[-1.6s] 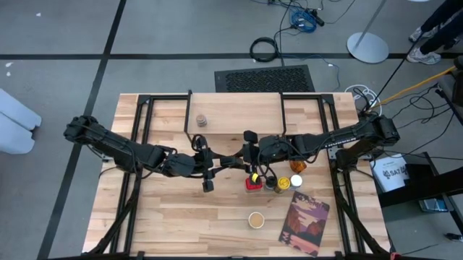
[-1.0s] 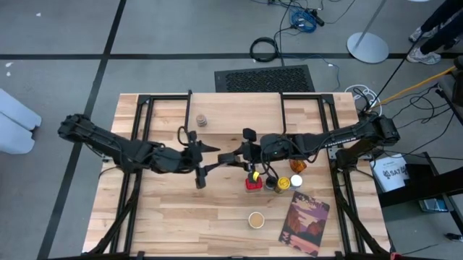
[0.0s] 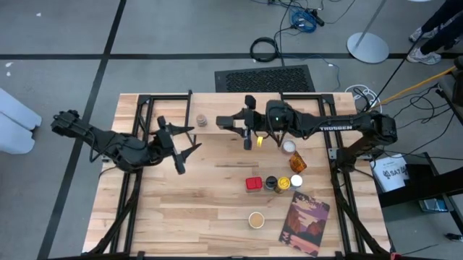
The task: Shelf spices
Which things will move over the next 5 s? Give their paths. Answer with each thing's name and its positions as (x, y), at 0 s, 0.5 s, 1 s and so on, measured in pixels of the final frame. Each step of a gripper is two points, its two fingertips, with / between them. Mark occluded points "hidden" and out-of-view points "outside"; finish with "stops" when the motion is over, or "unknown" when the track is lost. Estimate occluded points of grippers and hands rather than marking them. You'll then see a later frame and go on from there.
black spice tin: (224, 122) (224, 119) (224, 117) (226, 116) (228, 117) (230, 117) stops
robot's right gripper: (224, 126)/(224, 119) (225, 115)/(226, 109) (222, 121)/(222, 114) (226, 120)/(226, 114) (227, 119)/(228, 113) (228, 121)/(229, 114) (233, 120)/(234, 111) (235, 120)/(235, 110) (236, 119)/(237, 109) (237, 119)/(238, 109) (250, 119)/(251, 108)

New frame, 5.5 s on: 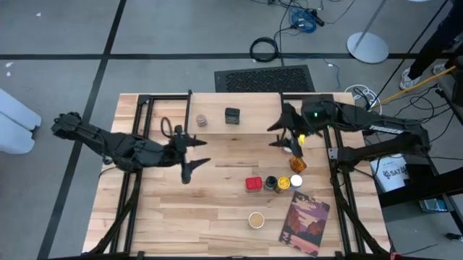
robot's left gripper: (208, 143)/(211, 159) (206, 112)/(214, 126) (216, 107)/(222, 120) (221, 115)/(225, 128) stops
robot's right gripper: (269, 143)/(267, 130) (265, 149)/(264, 136) (251, 133)/(253, 120) (240, 117)/(242, 105) (235, 116)/(238, 104) (236, 117)/(238, 105) (235, 116)/(237, 105) (236, 116)/(237, 107) (237, 115)/(237, 108) (238, 115)/(238, 108) (241, 116)/(241, 109)

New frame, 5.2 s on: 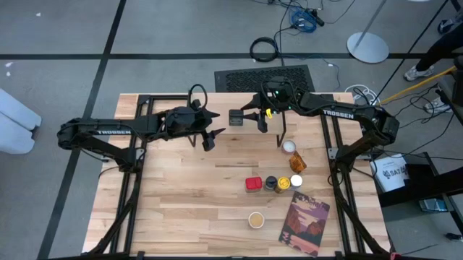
red-lidded spice container: (253, 185) (253, 185) (253, 185) (253, 185) (253, 185) (253, 185) (253, 185) (253, 185) (254, 184) (251, 175) (243, 155)
robot's left gripper: (220, 115)/(225, 129) (220, 115)/(225, 129) (221, 118)/(225, 131) (230, 160)/(229, 175) (240, 172)/(242, 189) (245, 175)/(248, 194) (248, 176)/(251, 194) (250, 178)/(252, 191) (250, 178)/(252, 189) (247, 173)/(248, 185) (240, 148)/(242, 161)
robot's right gripper: (241, 116)/(241, 109) (239, 114)/(239, 104) (252, 110)/(251, 98) (278, 139)/(276, 125) (278, 173)/(276, 160) (276, 177)/(274, 165) (276, 177)/(274, 165) (276, 177)/(274, 165) (277, 177)/(275, 165) (277, 177)/(276, 164) (277, 173)/(276, 160)

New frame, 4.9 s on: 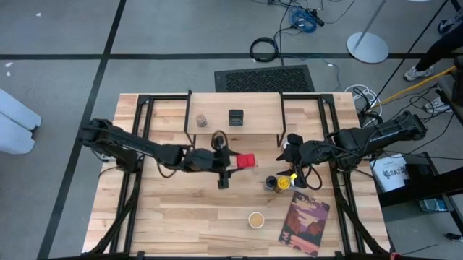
red-lidded spice container: (246, 161) (231, 130) (221, 116) (218, 109) (222, 101) (228, 100) (229, 98) (230, 100) (231, 102) stops
robot's left gripper: (242, 155)/(244, 168) (227, 125)/(230, 137) (216, 112)/(219, 123) (211, 104)/(215, 115) (217, 95)/(219, 106) (223, 93)/(225, 104) (223, 92)/(224, 103) (226, 94)/(227, 104) stops

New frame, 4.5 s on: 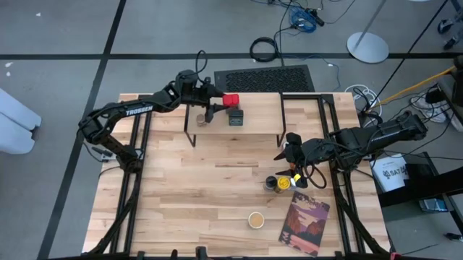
robot's left gripper: (227, 97)/(228, 107) (228, 97)/(228, 107) (230, 99)/(231, 110) (229, 99)/(230, 109) (230, 100)/(231, 111) (230, 100)/(231, 111) (226, 98)/(228, 110) (215, 93)/(217, 107) (197, 101)/(197, 117) (196, 119)/(194, 133) (198, 130)/(193, 145)
robot's right gripper: (276, 173)/(274, 160) (276, 173)/(274, 160) (276, 173)/(274, 160) (276, 173)/(274, 160) (276, 173)/(274, 160) (276, 173)/(274, 160) (276, 173)/(274, 160) (276, 172)/(275, 159) (281, 180)/(280, 168) (273, 185)/(273, 169) (272, 187)/(273, 171)

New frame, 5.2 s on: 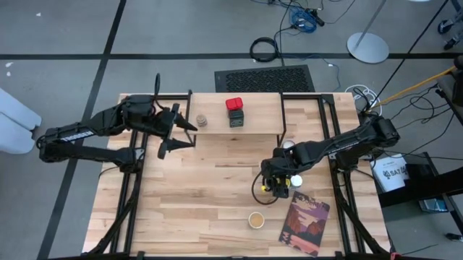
black-capped spice jar: (271, 183) hidden hidden hidden (263, 171) (263, 144) (264, 116) (264, 108) (263, 110) stops
robot's left gripper: (198, 130)/(194, 145) (198, 128)/(195, 144) (199, 127)/(196, 142) (198, 126)/(196, 142) (198, 126)/(196, 141) (198, 126)/(196, 141) (198, 120)/(198, 136) (201, 117)/(203, 132) stops
robot's right gripper: (271, 187)/(272, 171) (271, 190)/(272, 175) (271, 188)/(272, 176) (271, 187)/(271, 177) (265, 181)/(265, 171) (267, 148)/(266, 137) (270, 115)/(270, 105) (267, 111)/(266, 101) stops

